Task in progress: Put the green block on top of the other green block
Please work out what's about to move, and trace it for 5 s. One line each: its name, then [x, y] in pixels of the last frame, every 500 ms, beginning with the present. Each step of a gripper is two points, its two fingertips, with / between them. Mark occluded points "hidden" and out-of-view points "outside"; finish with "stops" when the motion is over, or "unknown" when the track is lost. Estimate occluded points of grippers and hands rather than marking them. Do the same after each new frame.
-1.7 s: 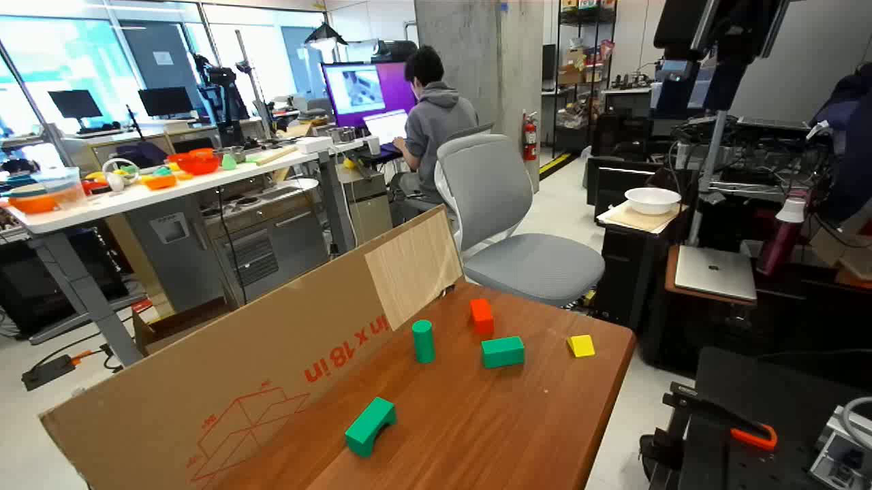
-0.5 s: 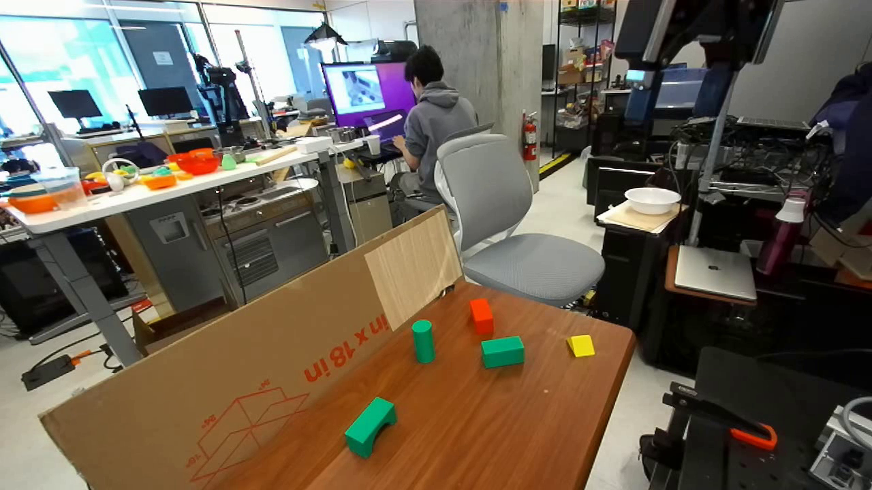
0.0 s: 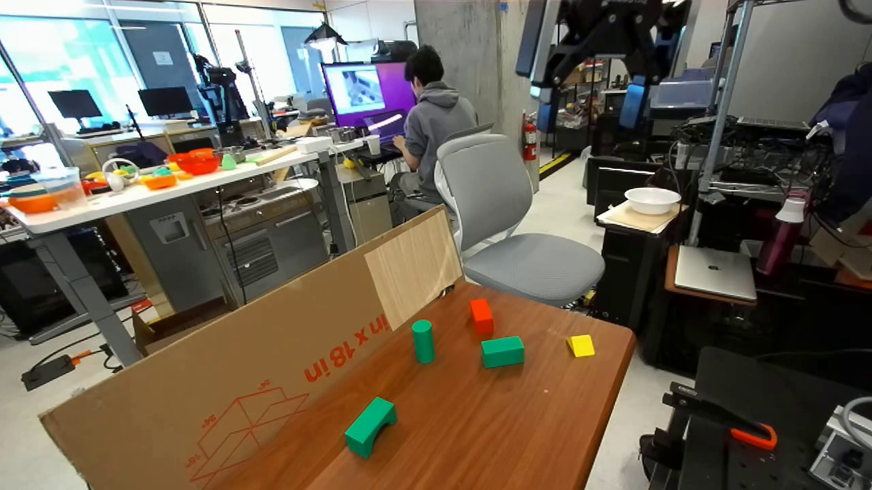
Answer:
gripper: [626, 126]/[549, 132] [562, 163]/[491, 170] [523, 198]/[459, 207] [503, 231]/[444, 243] [499, 271]/[444, 287] [500, 299]/[446, 318] [505, 309]/[452, 329] [508, 325]/[456, 347] [515, 328]/[463, 350] [522, 325]/[471, 347] [529, 330]/[478, 353]

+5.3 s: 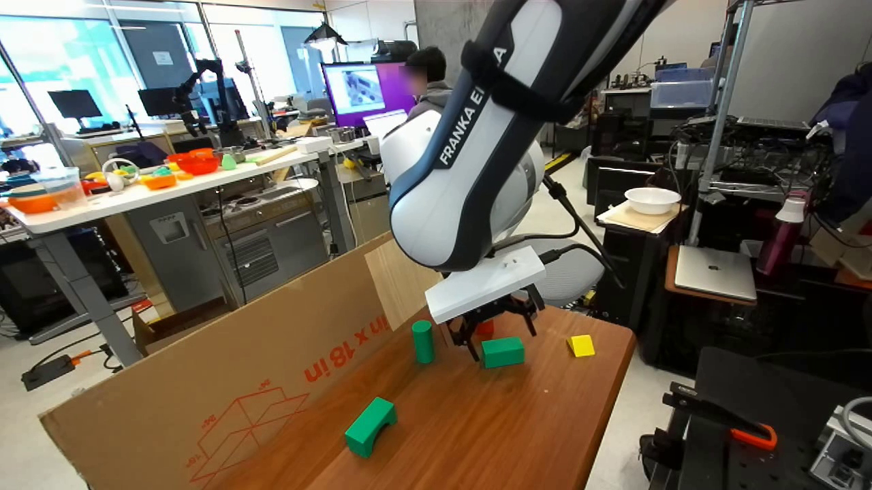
green rectangular block: [503, 353] [506, 353] [505, 351] [478, 335] [411, 290] [387, 309] [391, 346] [374, 357] [368, 368] [365, 379] [362, 391]
gripper: [531, 333]/[480, 356] [539, 339]/[487, 360] [533, 343]/[494, 359] [508, 334]/[469, 352] [438, 281]/[391, 303] [415, 295]/[367, 326] [413, 327]/[373, 364] [394, 335]/[357, 375] [389, 343]/[357, 384] [381, 353]/[349, 398] [382, 366]/[350, 412]

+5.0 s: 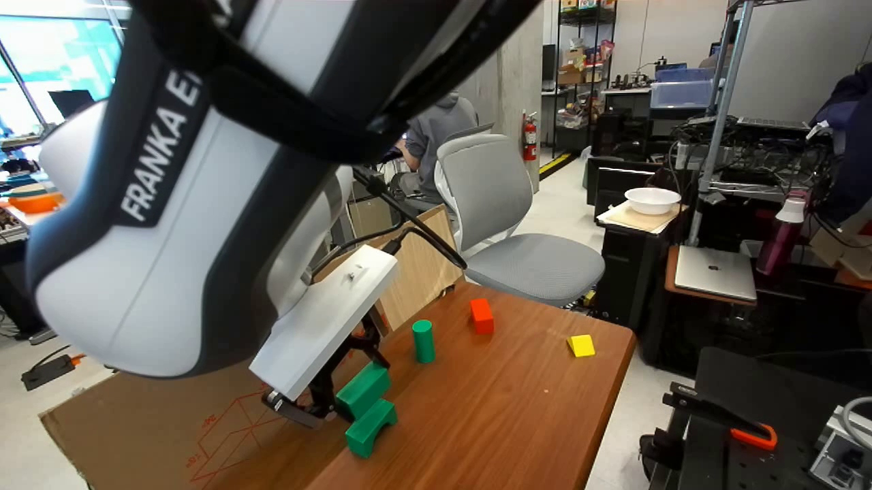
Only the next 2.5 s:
green rectangular block: [362, 391] [366, 396] [370, 402] [374, 407] [379, 402] [379, 402]
gripper: [382, 366]/[350, 412] [387, 375]/[356, 423] [388, 376]/[356, 425] [392, 365]/[349, 430] [408, 335]/[361, 388] [445, 279]/[393, 315]

